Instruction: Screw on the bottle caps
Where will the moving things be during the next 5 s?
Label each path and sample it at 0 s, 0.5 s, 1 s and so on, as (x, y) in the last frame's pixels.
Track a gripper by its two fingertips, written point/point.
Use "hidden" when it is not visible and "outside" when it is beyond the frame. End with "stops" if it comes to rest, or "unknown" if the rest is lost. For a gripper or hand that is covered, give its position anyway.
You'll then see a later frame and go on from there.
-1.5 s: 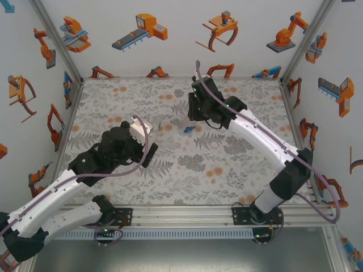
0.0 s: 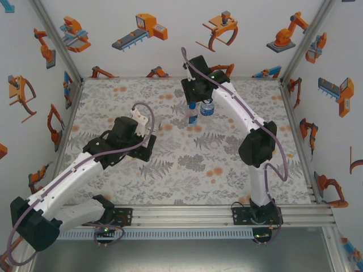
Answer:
clear bottle with green label: (150, 136) (150, 136) (150, 136) (150, 136) (149, 135) (147, 131) (145, 132) (144, 133) stops
robot's left gripper: (134, 135)/(153, 143) (140, 128)/(156, 134) (148, 132)/(161, 136) (146, 138)/(158, 141) (146, 139)/(155, 141) (148, 132)/(157, 135) (152, 132)/(159, 137) (146, 134)/(153, 142) (144, 135)/(151, 144) stops
robot's right gripper: (186, 93)/(195, 91) (199, 97)/(209, 95) (210, 110)/(221, 108) (216, 119)/(227, 117) (216, 120)/(227, 118) (216, 122)/(227, 120) (214, 128)/(225, 126) (210, 134)/(221, 133) (209, 135)/(221, 135) (209, 136)/(218, 136) (210, 136)/(218, 136)

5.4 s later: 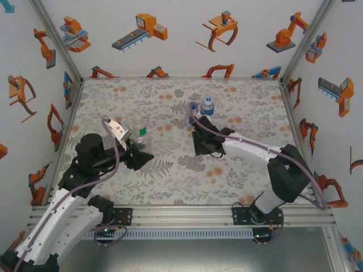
robot's right gripper: (196, 143)/(204, 142) (181, 164)/(189, 162) (178, 163)/(187, 161) (177, 161)/(186, 159) (177, 162)/(186, 160) (177, 162)/(186, 160) (178, 163)/(187, 161) (179, 164)/(186, 163) (183, 161)/(186, 161) (197, 156)/(204, 158) (190, 153)/(200, 153)

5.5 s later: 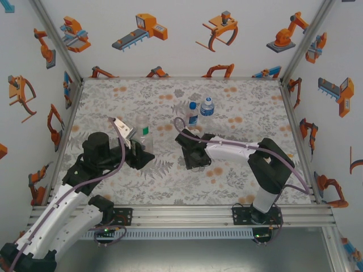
clear bottle with green label: (144, 137) (145, 137) (145, 137) (145, 137) (146, 137) (147, 137) (150, 139) (154, 146) (161, 153) (168, 159) (172, 164)
robot's left gripper: (145, 140)/(153, 147) (145, 140)/(153, 147) (146, 140)/(153, 147) (146, 140)/(154, 147) (147, 141)/(154, 147) (147, 141)/(154, 147) (152, 142)/(158, 150) (157, 148)/(161, 158) (159, 155)/(161, 168) (167, 164)/(167, 176) (169, 165)/(169, 178)
robot's right gripper: (189, 159)/(198, 157) (189, 158)/(198, 157) (189, 160)/(197, 158) (189, 160)/(197, 158) (188, 159)/(197, 158) (189, 159)/(196, 158) (186, 148)/(193, 145) (184, 143)/(189, 136) (182, 149)/(185, 140) (180, 152)/(182, 142) (180, 154)/(181, 144)

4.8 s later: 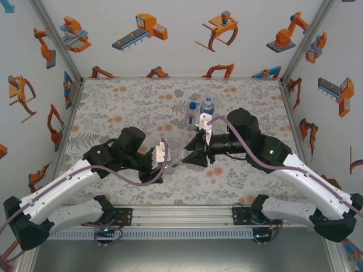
robot's right gripper: (180, 153)/(181, 143) (181, 156)/(182, 146) (181, 158)/(182, 148) (180, 161)/(180, 151) (179, 158)/(180, 149) (181, 146)/(187, 146) (183, 143)/(192, 147) (184, 135)/(195, 128) (185, 165)/(183, 146) (182, 163)/(180, 147) (182, 160)/(181, 149)

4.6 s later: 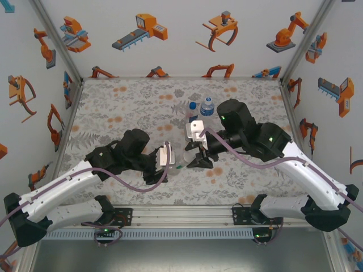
clear bottle with green label: (175, 164) (175, 163) (176, 161) (178, 158) (179, 159) (178, 161) (177, 161) (177, 160) (177, 155) (178, 152) (177, 149)
white bottle cap: (188, 156) (189, 154) (189, 152) (192, 148) (192, 150) (191, 153) (190, 152) (190, 151) (189, 144) (188, 141) (187, 138)
robot's left gripper: (173, 164)/(173, 177) (173, 164)/(173, 177) (174, 159)/(175, 172) (176, 155)/(178, 168) (178, 159)/(179, 172) (177, 163)/(177, 176) (177, 163)/(177, 176) (174, 160)/(176, 172) (174, 154)/(178, 166) (175, 149)/(180, 161) (172, 145)/(180, 163)
robot's right gripper: (182, 162)/(180, 148) (181, 158)/(181, 148) (187, 139)/(193, 137) (190, 129)/(200, 132) (182, 142)/(190, 129) (184, 158)/(183, 142) (183, 156)/(183, 145) (184, 140)/(191, 137) (189, 130)/(198, 132) (183, 129)/(192, 132) (181, 129)/(189, 131)

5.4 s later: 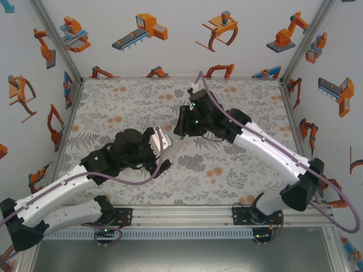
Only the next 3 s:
clear bottle with green label: (174, 144) (177, 118) (175, 113) stops
robot's left gripper: (164, 140)/(175, 161) (151, 145)/(163, 164) (148, 148)/(161, 167) (148, 148)/(161, 166) (144, 137)/(160, 152) (126, 125)/(145, 133) (112, 130)/(131, 133)
robot's right gripper: (177, 121)/(185, 121) (173, 100)/(182, 98) (169, 96)/(177, 94) (167, 91)/(178, 87) (194, 87)/(210, 82) (231, 114)/(252, 111) (245, 134)/(265, 135)

